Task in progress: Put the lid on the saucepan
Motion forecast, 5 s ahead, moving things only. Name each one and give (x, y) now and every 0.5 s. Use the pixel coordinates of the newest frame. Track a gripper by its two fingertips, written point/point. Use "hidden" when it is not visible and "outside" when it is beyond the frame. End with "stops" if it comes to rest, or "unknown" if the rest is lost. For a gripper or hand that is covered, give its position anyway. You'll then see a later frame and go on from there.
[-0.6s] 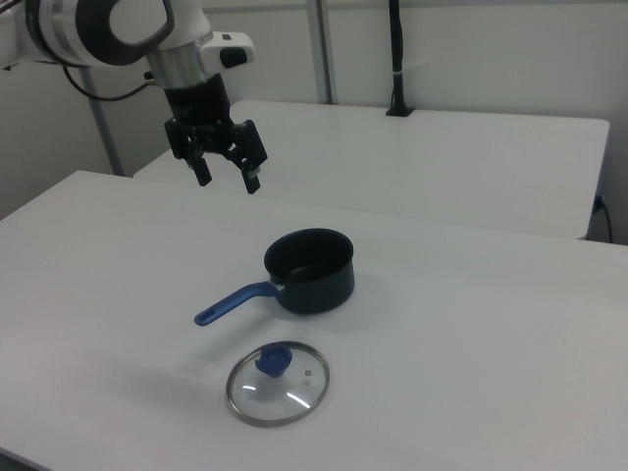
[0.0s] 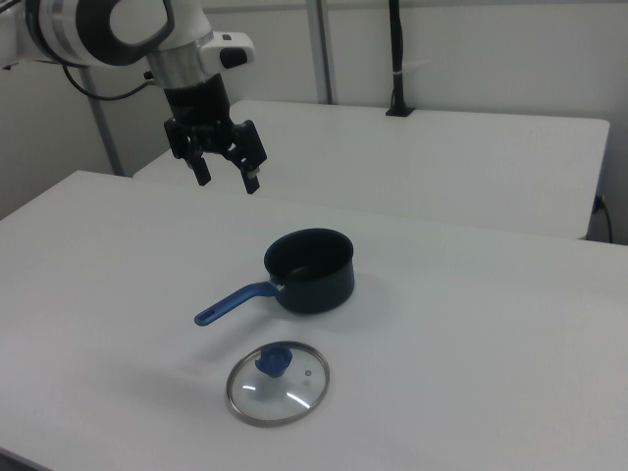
glass lid with blue knob: (278, 383) (278, 383) (278, 383) (278, 383) (277, 380) (273, 372) (278, 348) (296, 300) (314, 253) (318, 235) (312, 244)
gripper: (253, 191)/(209, 184) (277, 202)/(227, 198) (305, 312)/(255, 301) (303, 375)/(257, 361) (297, 370)/(255, 354) (290, 373)/(259, 361) (290, 354)/(267, 345) (313, 253)/(290, 246) (332, 233)/(313, 227) (336, 229)/(318, 224) (327, 245)/(309, 241)

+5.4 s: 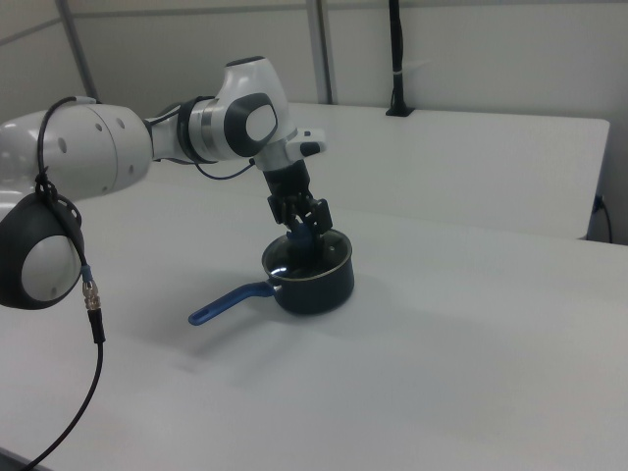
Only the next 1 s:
gripper: (322, 248)/(306, 244) (328, 246)/(300, 238) (320, 195)/(294, 184)

